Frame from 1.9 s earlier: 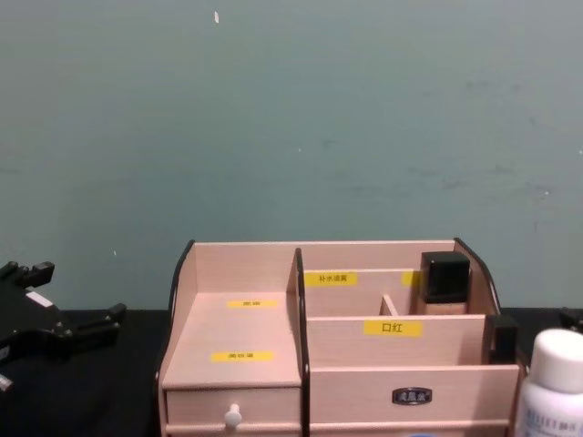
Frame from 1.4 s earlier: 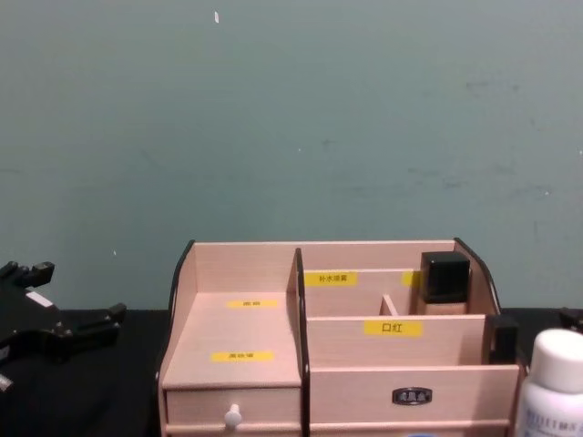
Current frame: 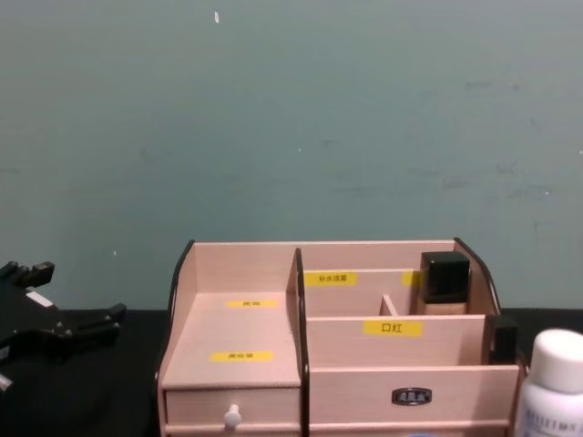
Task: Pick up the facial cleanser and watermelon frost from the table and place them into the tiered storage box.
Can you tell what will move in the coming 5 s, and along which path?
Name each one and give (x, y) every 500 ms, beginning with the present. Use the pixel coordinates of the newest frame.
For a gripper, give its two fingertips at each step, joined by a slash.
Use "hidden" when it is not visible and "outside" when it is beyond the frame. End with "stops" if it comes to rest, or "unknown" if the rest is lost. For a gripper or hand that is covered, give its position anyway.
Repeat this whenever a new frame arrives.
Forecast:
white spray bottle: (547, 434) (547, 434) (547, 434) (547, 434) (547, 434) (547, 434) (547, 434) (548, 433) (550, 430) (553, 419) (536, 356)
robot's right gripper: outside outside outside outside outside outside outside/(577, 386) (527, 435)/(576, 387) (535, 425)/(567, 394) (536, 422)/(568, 391) (536, 353)/(568, 324)

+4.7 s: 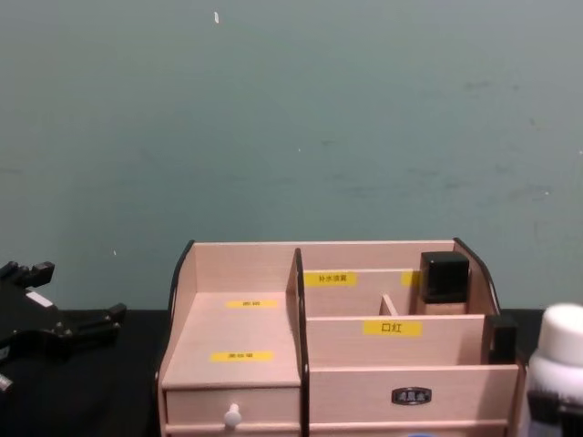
white spray bottle: (555, 412) (524, 318) (460, 247) (402, 225) (374, 225) (365, 228) (361, 253) (360, 280) (359, 290) stops
robot's right gripper: (539, 404)/(571, 375) (517, 307)/(550, 279) (435, 222)/(471, 202) (371, 215)/(408, 197) (353, 210)/(390, 193) (343, 211)/(379, 194) (341, 236)/(377, 219) (342, 275)/(377, 257) (340, 283)/(379, 262) (340, 253)/(398, 224) (397, 248)/(460, 211)

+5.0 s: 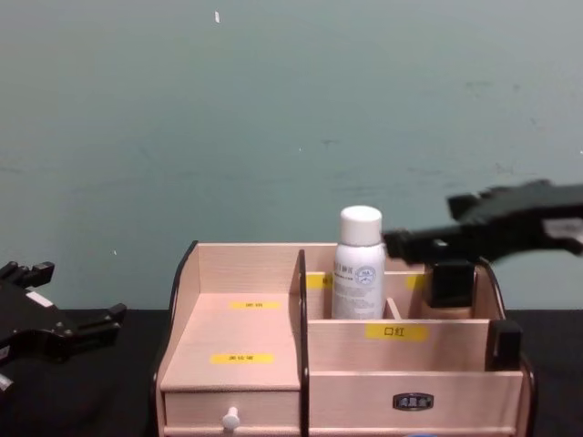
robot's right gripper: (397, 248)/(460, 211) (486, 390)/(551, 332) outside/(550, 435) outside outside outside outside outside outside outside outside

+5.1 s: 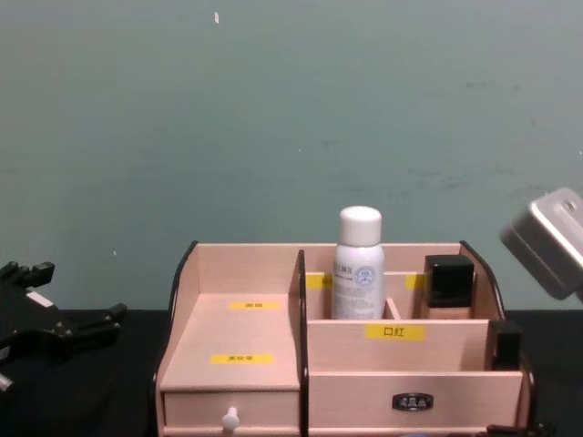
clear jar with blue lid: (414, 435) (414, 435) (390, 415) (327, 359) (271, 321) (251, 316) (249, 315) (250, 316) (251, 321) (250, 324) (250, 327)
robot's right gripper: outside outside outside/(445, 405) (313, 353)/(368, 316) (247, 302)/(305, 271) (231, 303)/(287, 274) (227, 304)/(282, 274) (228, 305)/(282, 276) (229, 311)/(282, 282) (219, 316)/(292, 276) (243, 235)/(322, 200)

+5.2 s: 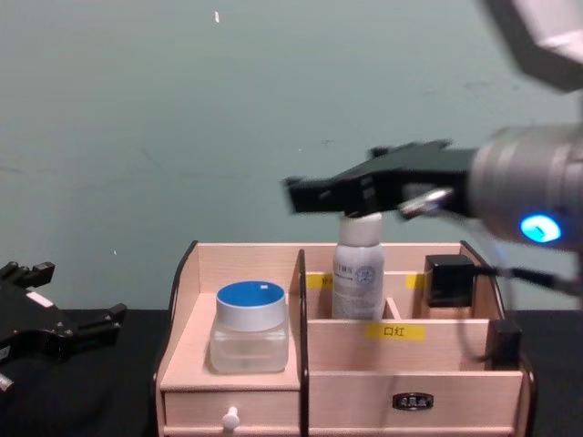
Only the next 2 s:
robot's right gripper: (298, 189)/(379, 157) (498, 142)/outside outside outside outside

